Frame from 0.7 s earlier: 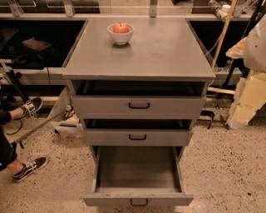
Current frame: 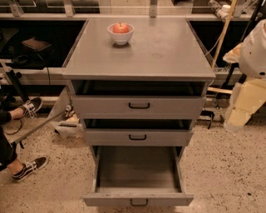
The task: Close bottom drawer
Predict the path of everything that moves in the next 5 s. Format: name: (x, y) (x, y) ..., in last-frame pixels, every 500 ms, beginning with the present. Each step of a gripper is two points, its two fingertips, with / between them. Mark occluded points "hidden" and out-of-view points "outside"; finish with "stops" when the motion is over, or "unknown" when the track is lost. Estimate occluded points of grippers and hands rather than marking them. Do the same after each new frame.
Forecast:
robot gripper with yellow fingers: (229, 130)/(224, 59) (207, 159)/(206, 96) (185, 189)/(188, 133) (169, 211)/(176, 165) (166, 211)/(174, 180) (163, 211)/(172, 181) (160, 211)/(169, 186) (159, 211)/(167, 193) (160, 211)/(165, 200) (159, 211)/(161, 203) (156, 211)/(157, 202)

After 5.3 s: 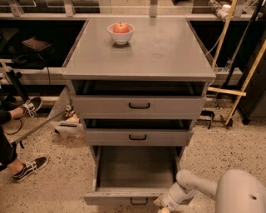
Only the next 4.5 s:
grey drawer with black handle: (138, 176) (138, 170) (138, 165) (138, 160) (138, 159) (138, 157) (138, 155) (138, 153) (138, 152) (138, 150)
robot gripper with yellow fingers: (155, 211)/(154, 202) (152, 211)/(153, 195) (148, 208)/(153, 185) (145, 203)/(152, 178) (143, 201)/(152, 177) (138, 191)/(150, 167) (133, 183)/(148, 160) (131, 181)/(147, 159) (129, 180)/(148, 160) (131, 178)/(150, 161)

